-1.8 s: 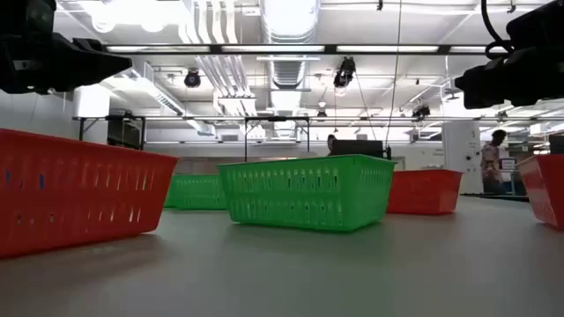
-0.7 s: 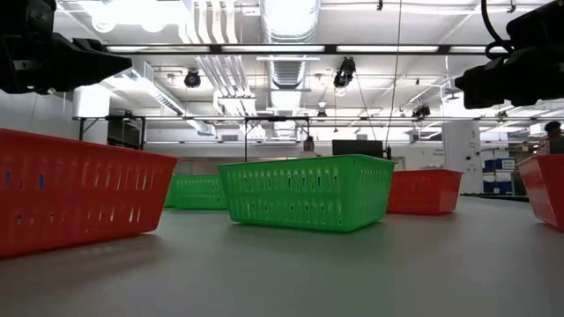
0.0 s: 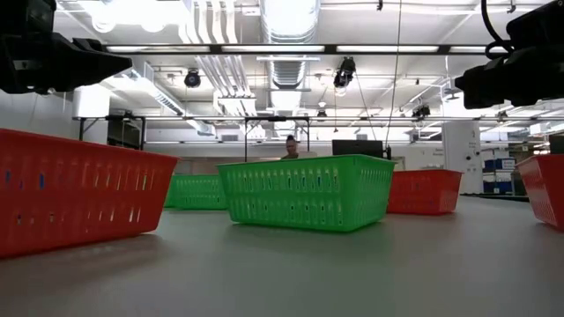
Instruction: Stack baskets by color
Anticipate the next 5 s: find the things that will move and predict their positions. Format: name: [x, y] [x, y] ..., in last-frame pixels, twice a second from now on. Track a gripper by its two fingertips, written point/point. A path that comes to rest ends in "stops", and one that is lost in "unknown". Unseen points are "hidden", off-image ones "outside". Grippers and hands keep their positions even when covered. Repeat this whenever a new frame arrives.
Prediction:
robot's left gripper: [132, 76]/[132, 76] [132, 76]/[132, 76] [119, 3]/[119, 3] outside outside [179, 25]/[179, 25] [220, 88]/[220, 88] [239, 153]/[239, 153] [219, 154]/[219, 154] [220, 155]/[217, 160] [219, 163]/[215, 169]
robot's right gripper: [458, 103]/[458, 103] [458, 103]/[458, 103] [449, 73]/[449, 73] [440, 54]/[440, 54] [438, 20]/[438, 20] [415, 13]/[415, 13] [412, 23]/[412, 23] [411, 24]/[411, 24] [411, 26]/[411, 26] [411, 30]/[411, 30] [410, 33]/[410, 33]

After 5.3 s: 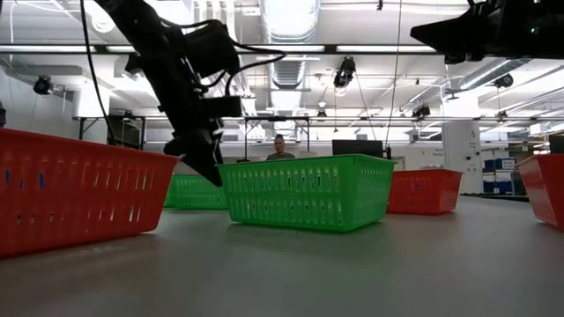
green plastic basket: [204, 192] [202, 180] [200, 168] [146, 131] [115, 144] [123, 151] [127, 162] [130, 172] [132, 182] [134, 188] [134, 188]
robot's left gripper: [222, 178]/[220, 185] [225, 182]/[225, 183] [217, 154]/[217, 154] [154, 123]/[154, 123] [108, 141]/[108, 141] [111, 151]/[111, 151] [118, 156]/[118, 156] [124, 154]/[121, 155] [135, 147]/[127, 150] [143, 139]/[137, 142] [232, 80]/[232, 79]
robot's right gripper: [410, 33]/[410, 33] [410, 34]/[410, 34] [410, 34]/[410, 34] [409, 40]/[409, 40] [408, 40]/[408, 40] [408, 41]/[408, 41] [408, 40]/[408, 40] [408, 40]/[408, 40] [408, 41]/[408, 41] [408, 49]/[408, 49] [405, 50]/[405, 50]

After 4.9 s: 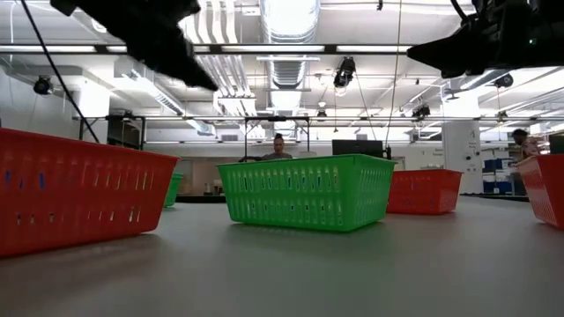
blue plastic basket: hidden hidden hidden hidden hidden hidden hidden hidden hidden [340, 148] [383, 142]
robot's left gripper: [219, 89]/[219, 89] [256, 87]/[256, 86] [257, 41]/[257, 35] [260, 36]/[260, 34] [247, 49]/[247, 53] [242, 47]/[242, 51] stops
robot's right gripper: [406, 53]/[406, 53] [403, 41]/[403, 41] [406, 67]/[406, 67] [390, 79]/[387, 84] [349, 103]/[341, 99] [333, 149]/[324, 145] [337, 172]/[329, 168] [337, 190]/[329, 186] [324, 173]/[324, 173] [370, 134]/[370, 134] [415, 123]/[415, 123]

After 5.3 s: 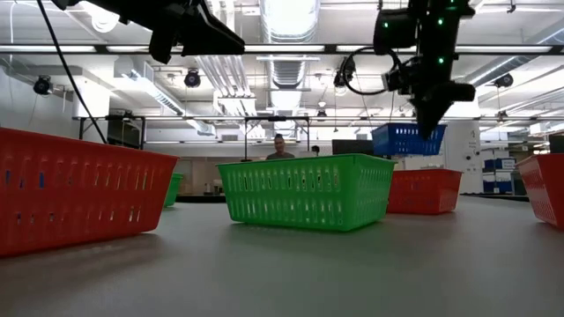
blue plastic basket: [408, 139] [412, 147] [415, 155] [419, 163] [416, 167] [415, 169] hidden hidden hidden hidden hidden
robot's left gripper: [243, 46]/[243, 50] [244, 44]/[244, 49] [244, 41]/[245, 45] [245, 39]/[245, 43] [246, 36]/[246, 41] [246, 36]/[247, 40] [246, 36]/[247, 39] [248, 45]/[249, 48] [260, 69]/[263, 70] [273, 72]/[276, 73] [277, 59]/[280, 60]
robot's right gripper: [422, 138]/[422, 138] [432, 154]/[432, 154] [426, 155]/[426, 155] [430, 160]/[430, 160] [425, 158]/[423, 156] [417, 144]/[417, 143] [407, 157]/[407, 157] [387, 142]/[387, 142] [371, 77]/[371, 77] [391, 42]/[391, 42] [443, 40]/[443, 40]

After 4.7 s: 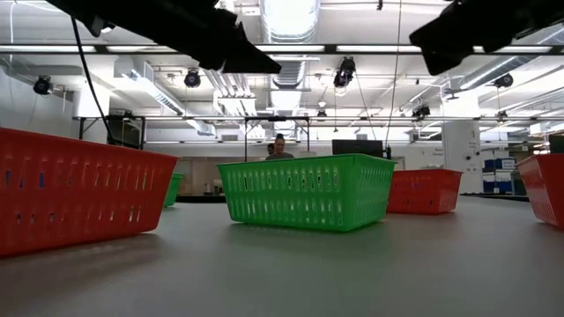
red plastic basket: [553, 190] [553, 190] [553, 190] [553, 190] [553, 190] [553, 185] [542, 113] [462, 71] [422, 88] [405, 120] [400, 141]
robot's left gripper: [275, 67]/[278, 68] [277, 59]/[280, 60] [277, 58]/[280, 59] [277, 57]/[281, 57] [277, 57]/[281, 57] [277, 56]/[281, 56] [280, 36]/[284, 36] outside [266, 3]/[272, 3] [260, 12]/[266, 13] [260, 12]/[266, 13]
robot's right gripper: [411, 38]/[411, 38] [483, 51]/[483, 51] outside outside outside outside outside [426, 41]/[426, 41] [391, 72]/[392, 72] [372, 107]/[372, 107] [371, 129]/[371, 129]

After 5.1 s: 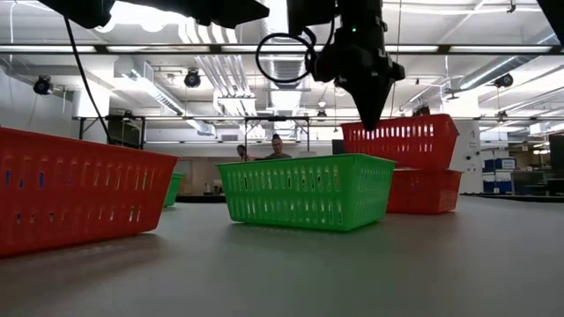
red plastic basket: [399, 144] [396, 155] [397, 171] [401, 187] stops
robot's left gripper: [260, 12]/[266, 13] [260, 12]/[266, 13] [260, 12]/[266, 13] [260, 13]/[266, 15] [261, 15]/[266, 16] [262, 20]/[268, 21] [280, 34]/[287, 28] [337, 28]/[347, 19] [362, 45]/[376, 31] [403, 72]/[412, 63] [390, 131]/[395, 129]
robot's right gripper: [371, 132]/[371, 132] [367, 144]/[368, 144] [369, 160]/[369, 160] [371, 154]/[375, 151] [347, 117]/[349, 117] [362, 93]/[362, 94] [377, 45]/[377, 45] [410, 29]/[410, 29] [426, 9]/[426, 9] [426, 3]/[426, 3] [426, 3]/[426, 3]

